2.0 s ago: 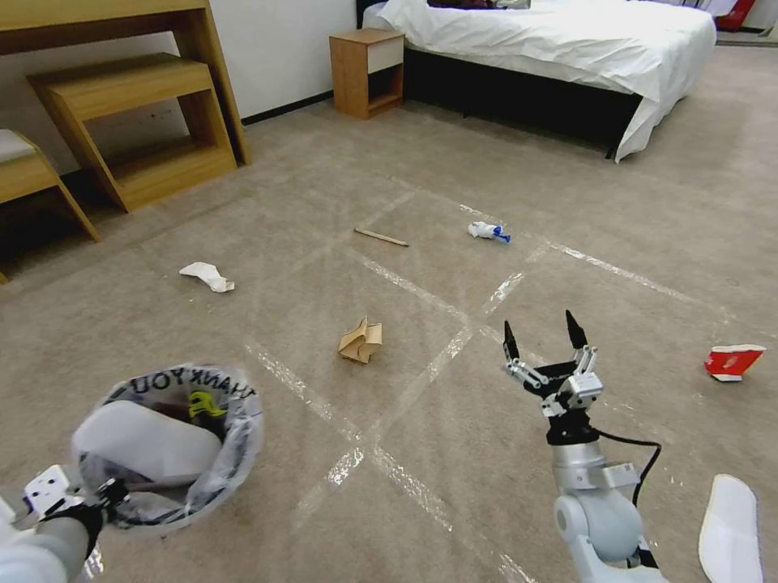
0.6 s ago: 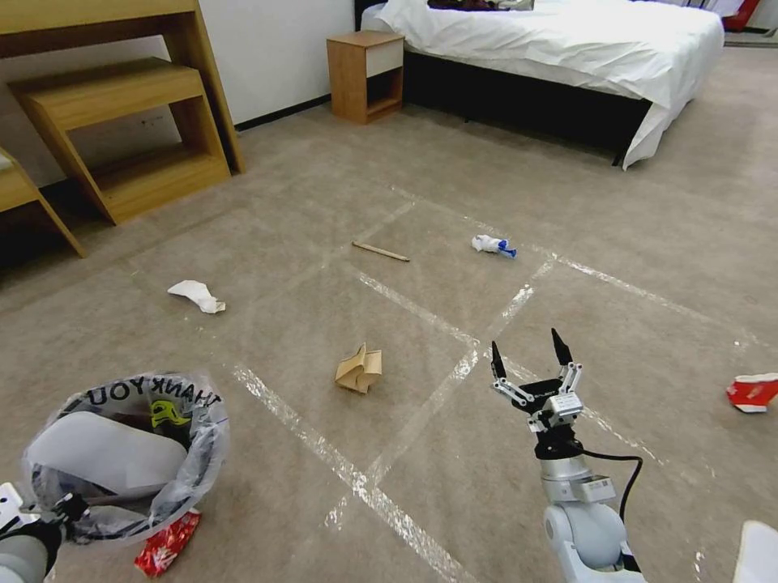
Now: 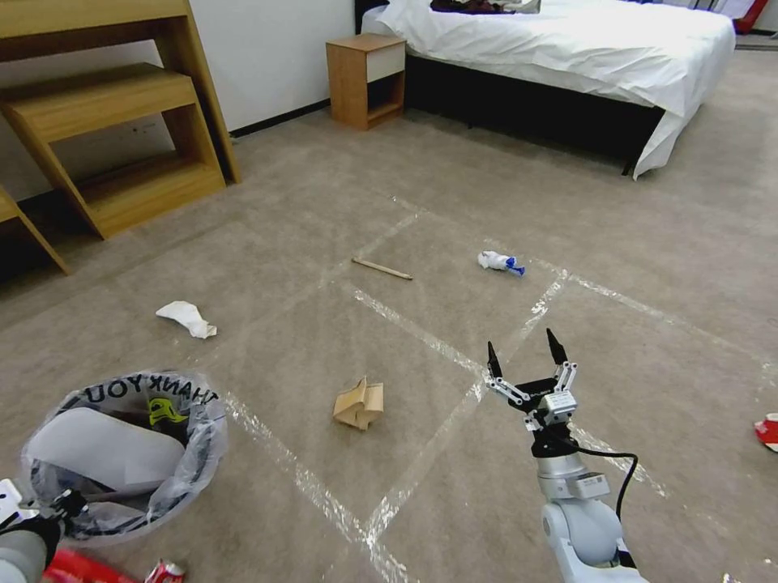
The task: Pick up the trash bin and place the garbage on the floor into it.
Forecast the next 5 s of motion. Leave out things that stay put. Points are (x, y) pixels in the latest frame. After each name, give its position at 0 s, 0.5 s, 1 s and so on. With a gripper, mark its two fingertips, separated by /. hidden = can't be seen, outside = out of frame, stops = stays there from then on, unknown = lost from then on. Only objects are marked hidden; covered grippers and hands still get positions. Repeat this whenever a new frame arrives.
trash bin with plastic liner: (124, 457) (120, 453) (125, 447) (130, 441) (147, 442) (145, 448) (146, 454) (150, 455) (158, 458) (164, 461) (165, 459)
crumpled brown cardboard: (359, 404) (357, 445) (356, 489) stops
robot's left gripper: (77, 496)/(77, 495) (74, 492)/(74, 492) (79, 488)/(79, 487) (81, 481)/(81, 481) (98, 477)/(98, 477) (96, 485)/(96, 485) (98, 492)/(98, 491) (102, 489)/(102, 489) (110, 492)/(110, 491) (114, 494)/(114, 494) (117, 493)/(118, 493)
robot's right gripper: (550, 332)/(491, 345) (541, 333)/(484, 346) (537, 334)/(480, 348) (502, 326)/(462, 368) (437, 389)/(423, 447) (387, 400)/(376, 454) (348, 413)/(338, 465) (369, 427)/(364, 480) (387, 453)/(384, 508) (381, 459)/(377, 512) (370, 455)/(364, 506)

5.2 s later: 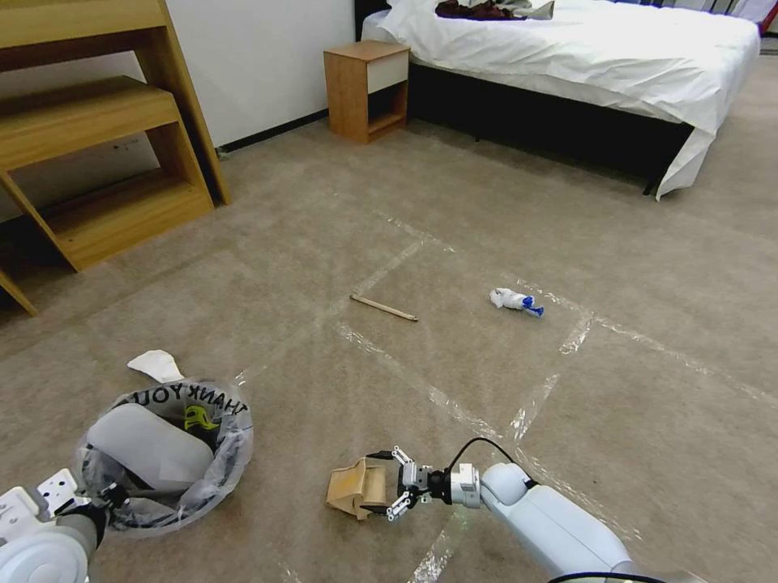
trash bin with plastic liner: (164, 458) (167, 455) (169, 455) (173, 456) (171, 455) (170, 455) (171, 454) (171, 453) (170, 453) (168, 451) (170, 442)
crumpled brown cardboard: (356, 489) (357, 488) (362, 485) (360, 489) (360, 489) (359, 488) (356, 482) (352, 476) (356, 464) (366, 434) (371, 359)
robot's left gripper: (117, 492)/(117, 492) (119, 488)/(119, 488) (121, 486)/(121, 486) (126, 488)/(126, 488) (123, 487)/(123, 487) (123, 486)/(123, 486) (121, 485)/(121, 485) (123, 483)/(123, 483) (122, 484)/(122, 484) (120, 486)/(120, 486) (118, 473)/(118, 473)
robot's right gripper: (369, 455)/(363, 505) (371, 465)/(364, 515) (381, 462)/(373, 511) (395, 451)/(386, 499) (388, 453)/(379, 500) (376, 451)/(367, 498) (366, 456)/(357, 501) (364, 461)/(359, 483) (365, 464)/(365, 464) (368, 455)/(368, 456) (407, 360)/(407, 361)

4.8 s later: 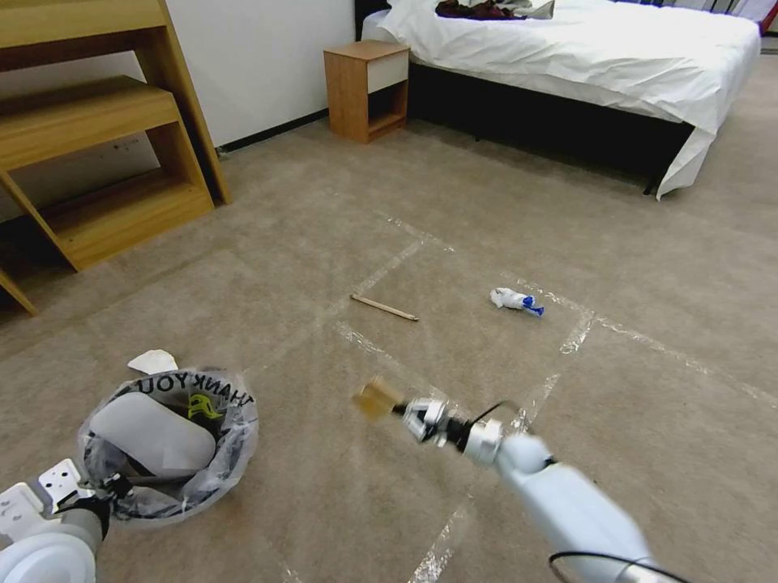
trash bin with plastic liner: (168, 447) (174, 436) (190, 427) (209, 429) (224, 426) (222, 426) (220, 426) (218, 425) (215, 424) (207, 425) (200, 426)
crumpled brown cardboard: (378, 398) (362, 300) (304, 300) (241, 360) (198, 385) (190, 397) (207, 386) (219, 405) (231, 424) (225, 425) (219, 426)
robot's left gripper: (119, 479)/(119, 479) (123, 467)/(123, 467) (153, 453)/(153, 453) (168, 461)/(169, 461) (185, 464)/(185, 463) (184, 463)/(184, 463) (181, 463)/(181, 462) (178, 460)/(178, 460) (176, 459)/(176, 459) (171, 461)/(171, 461) (154, 463)/(154, 463)
robot's right gripper: (379, 414)/(379, 414) (402, 285)/(401, 285) (321, 303)/(321, 304) (265, 362)/(265, 362) (225, 385)/(225, 385) (213, 397)/(213, 397) (227, 388)/(226, 394) (230, 370)/(222, 416) (234, 361)/(224, 437) (285, 258)/(260, 325) (503, 200)/(449, 222)

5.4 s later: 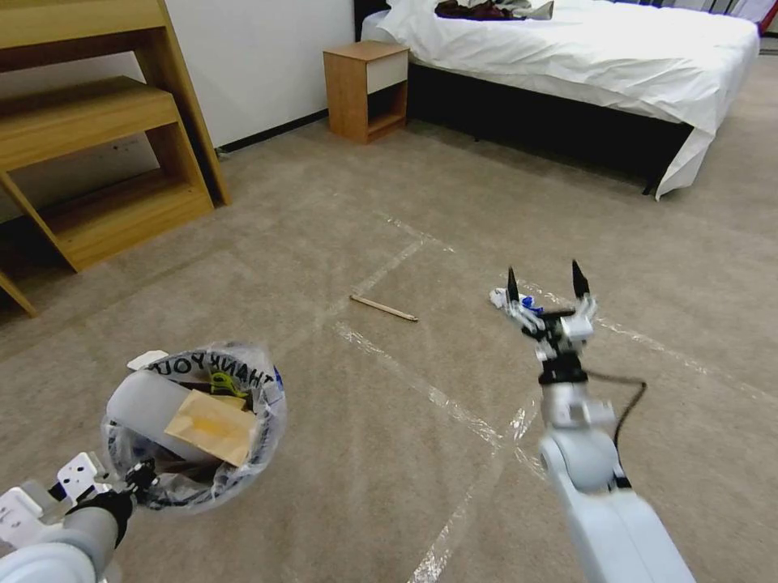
trash bin with plastic liner: (193, 428) (189, 438) (185, 448) (181, 453) (178, 451) stops
crumpled brown cardboard: (214, 428) (210, 437) (206, 446) (202, 451) (199, 448) (197, 446) stops
robot's left gripper: (152, 462)/(152, 462) (150, 477)/(150, 477) (140, 491)/(140, 490) (137, 490)/(137, 490) (134, 486)/(134, 486) stops
robot's right gripper: (565, 247)/(503, 253) (595, 324)/(529, 333) (615, 358)/(546, 363) (593, 371)/(528, 376) (586, 362)/(521, 369) (582, 361)/(518, 369) (577, 362)/(514, 369) (573, 361)/(511, 369) (574, 360)/(512, 368) (571, 357)/(509, 365) (562, 361)/(502, 370)

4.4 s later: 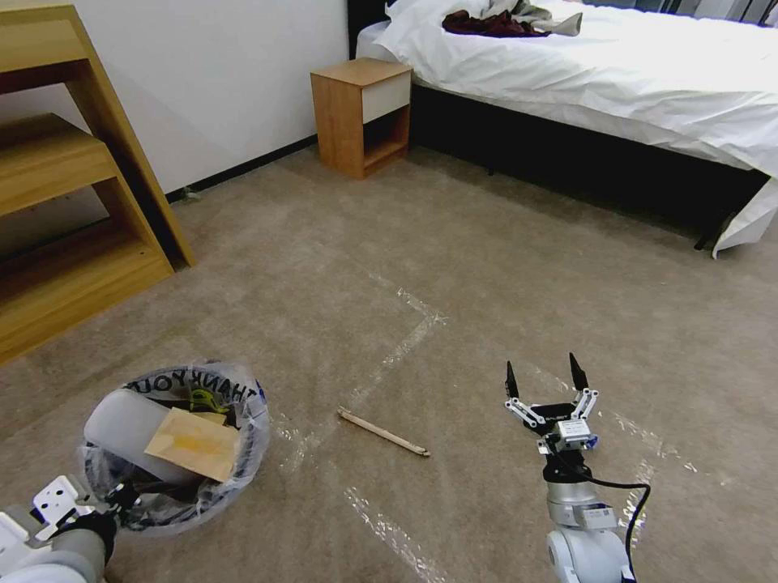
robot's right gripper: (572, 357)/(510, 365) (563, 360)/(502, 369) (560, 360)/(500, 369) (558, 359)/(498, 369) (553, 358)/(494, 368) (551, 356)/(492, 367) (532, 300)/(484, 333) (468, 334)/(451, 383) (405, 376)/(411, 428) (381, 414)/(392, 462) (358, 405)/(361, 453)

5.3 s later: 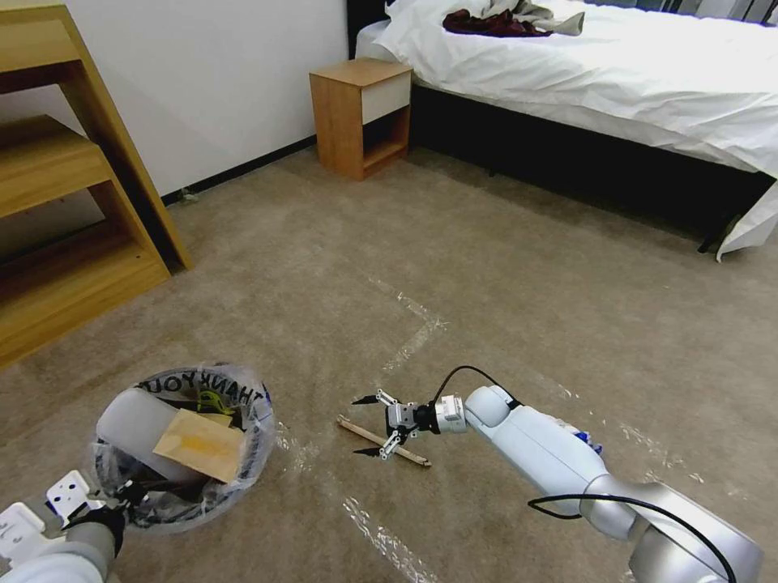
robot's right gripper: (356, 402)/(357, 450) (374, 417)/(373, 463) (401, 423)/(390, 463) (399, 426)/(385, 463) (401, 427)/(387, 463) (398, 430)/(383, 466) (405, 432)/(390, 466) (406, 433)/(390, 467) (405, 435)/(390, 469) (402, 438)/(391, 465) (399, 442)/(392, 457)

